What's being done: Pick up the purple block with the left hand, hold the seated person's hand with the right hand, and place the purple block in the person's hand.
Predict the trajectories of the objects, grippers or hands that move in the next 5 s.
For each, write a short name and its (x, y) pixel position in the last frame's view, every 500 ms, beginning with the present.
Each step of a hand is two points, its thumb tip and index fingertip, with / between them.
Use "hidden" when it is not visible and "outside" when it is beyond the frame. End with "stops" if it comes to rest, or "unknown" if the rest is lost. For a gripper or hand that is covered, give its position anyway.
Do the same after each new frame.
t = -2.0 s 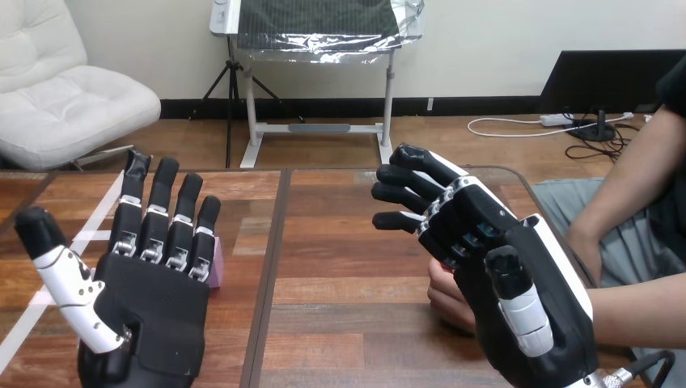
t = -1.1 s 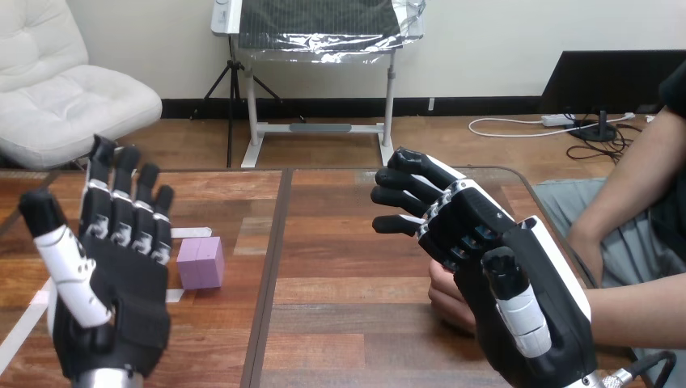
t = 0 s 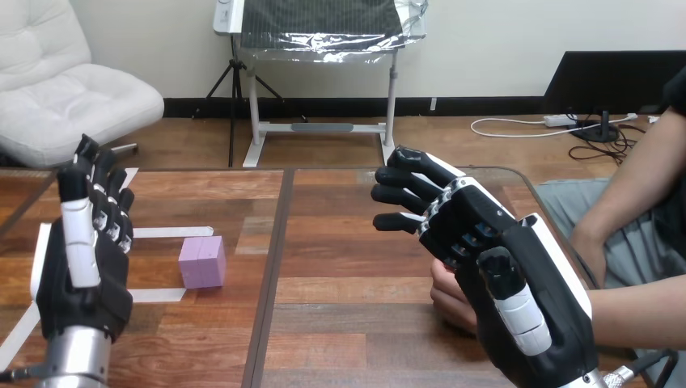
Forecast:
left robot hand: (71, 169)/(87, 137) (84, 153)/(94, 132) (112, 151)/(109, 135) (147, 164)/(132, 147) (183, 181)/(158, 161) (206, 196)/(173, 166) (221, 206)/(184, 170) (227, 211)/(189, 174) (231, 220)/(195, 181) (240, 235)/(203, 193) (244, 247)/(207, 200)

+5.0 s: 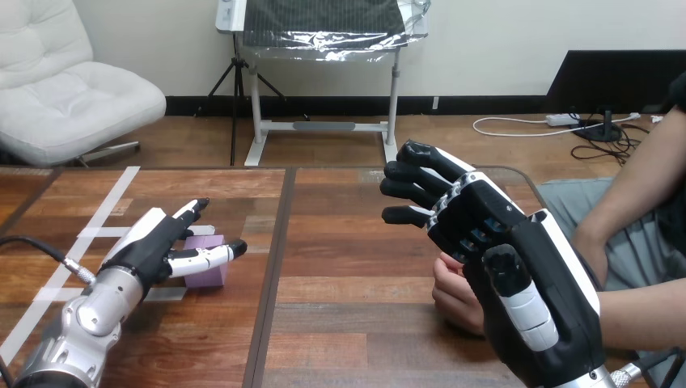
purple block: (203, 262) (203, 262) (203, 262) (204, 262) (209, 266) (212, 273) (207, 271) (205, 271) (206, 270) (210, 265) (227, 248)
left robot hand: (244, 247)/(207, 200) (245, 252)/(209, 203) (245, 267)/(212, 212) (241, 279)/(222, 227) (233, 281)/(226, 236) (232, 284)/(223, 244) (230, 283)/(218, 241) (232, 281)/(217, 240) (233, 277)/(217, 239) (239, 271)/(221, 234) (257, 252)/(239, 215)
right robot hand: (498, 252)/(401, 149) (498, 252)/(401, 149) (498, 253)/(401, 149) (501, 252)/(402, 148) (502, 252)/(402, 148) (502, 252)/(402, 148) (503, 252)/(403, 147) (504, 251)/(403, 147) (500, 252)/(404, 147) (495, 251)/(406, 146) (488, 239)/(416, 145)

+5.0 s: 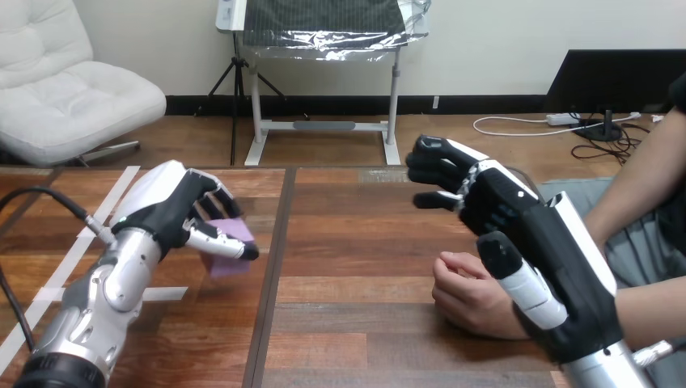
purple block: (227, 248) (237, 238) (246, 222) (254, 204) (259, 194) (264, 185) (266, 179) stops
left robot hand: (257, 252)/(239, 215) (268, 245)/(251, 205) (277, 230)/(259, 187) (286, 213)/(266, 167) (292, 205)/(272, 156) (299, 196)/(277, 146) (302, 191)/(280, 139) stops
right robot hand: (488, 239)/(416, 145) (482, 243)/(434, 155) (477, 247)/(448, 158) (472, 250)/(462, 158) (487, 272)/(476, 172) (502, 293)/(491, 186) (518, 313)/(504, 202) (534, 328)/(516, 221) (550, 344)/(527, 240) (557, 357)/(525, 254) (560, 367)/(522, 267)

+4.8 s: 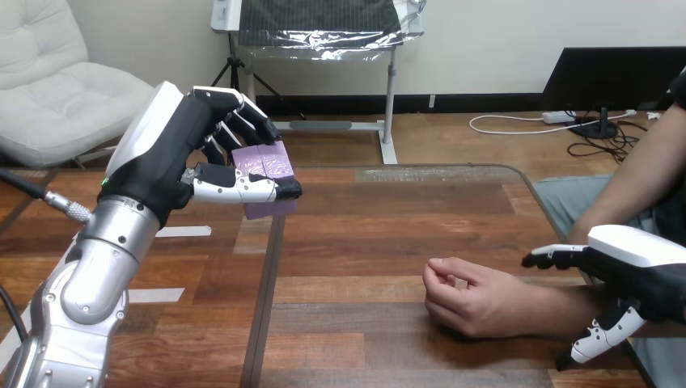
right robot hand: (558, 364)/(522, 263) (562, 371)/(522, 273) (563, 370)/(523, 277) (557, 358)/(524, 276) (543, 344)/(521, 274) (533, 337)/(517, 272) (529, 334)/(517, 271) (528, 334)/(517, 269) (529, 335)/(517, 265) stops
person's hand: (430, 262)/(427, 269) (431, 262)/(427, 269) (432, 260)/(427, 268) (432, 259)/(428, 266) (431, 258)/(427, 266) (429, 257)/(426, 265) (429, 254)/(426, 262) (429, 252)/(427, 260) (430, 250)/(427, 258) stops

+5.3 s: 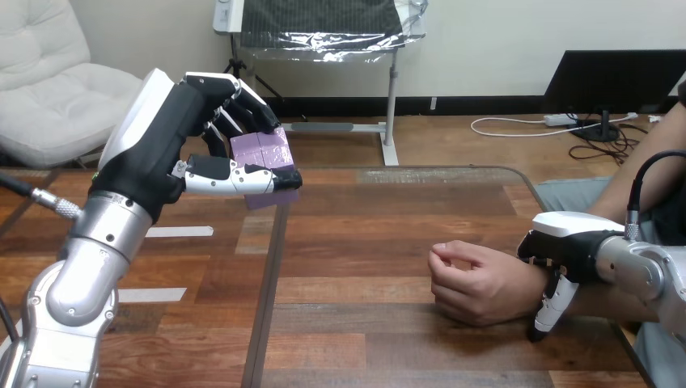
purple block: (265, 168) (265, 168) (265, 168) (265, 168) (271, 183) (281, 195) (294, 204) (309, 207) (325, 208) (343, 205) (360, 202)
left robot hand: (300, 179)/(278, 126) (300, 179)/(277, 125) (300, 179)/(277, 125) (300, 179)/(277, 126) (304, 189)/(279, 143) (311, 198)/(286, 156) (324, 205)/(300, 166) (338, 207)/(317, 170) (354, 206)/(332, 171) (370, 203)/(349, 169) (387, 201)/(365, 168)
right robot hand: (532, 338)/(520, 259) (533, 339)/(522, 260) (534, 338)/(523, 260) (533, 338)/(524, 260) (527, 330)/(521, 252) (520, 317)/(516, 240) (510, 297)/(508, 221) (497, 284)/(495, 207) (484, 277)/(483, 201) (469, 277)/(467, 200) (452, 276)/(452, 200)
person's hand: (434, 248)/(431, 255) (435, 247)/(433, 255) (437, 244)/(435, 253) (441, 250)/(438, 258) (441, 240)/(438, 248) (438, 222)/(427, 236) (433, 192)/(400, 222) (423, 175)/(376, 235) (412, 168)/(361, 245) (398, 165)/(345, 251) (387, 161)/(330, 243)

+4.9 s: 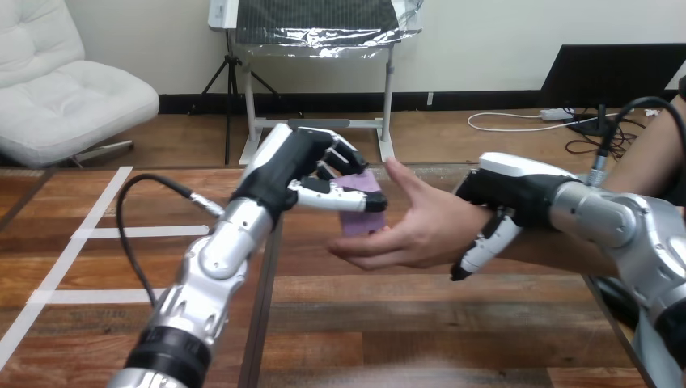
purple block: (359, 203) (363, 200) (367, 198) (371, 196) (374, 196) (378, 192) (372, 190) (377, 200) (384, 217) stops
left robot hand: (386, 201)/(364, 168) (392, 198)/(370, 165) (397, 194)/(375, 162) (402, 192)/(380, 160) (406, 194)/(383, 160) (408, 189)/(390, 150) (418, 179)/(402, 144) (394, 164)/(378, 145) (368, 166)/(355, 143) (338, 167)/(328, 143) (307, 168)/(298, 145)
right robot hand: (454, 277)/(453, 200) (445, 276)/(445, 198) (435, 275)/(436, 195) (430, 276)/(432, 195) (432, 279)/(434, 197) (430, 281)/(434, 197) (414, 275)/(428, 189) (412, 279)/(429, 200) (427, 298)/(436, 220) (439, 313)/(439, 233) (432, 296)/(439, 228)
person's hand: (388, 162)/(329, 247) (382, 155)/(333, 231) (376, 149)/(337, 216) (375, 145)/(341, 207) (380, 145)/(344, 208) (389, 140)/(346, 206) (382, 140)/(340, 209) (394, 162)/(346, 203) (397, 170)/(354, 215) (411, 180)/(357, 225) (407, 180)/(357, 219)

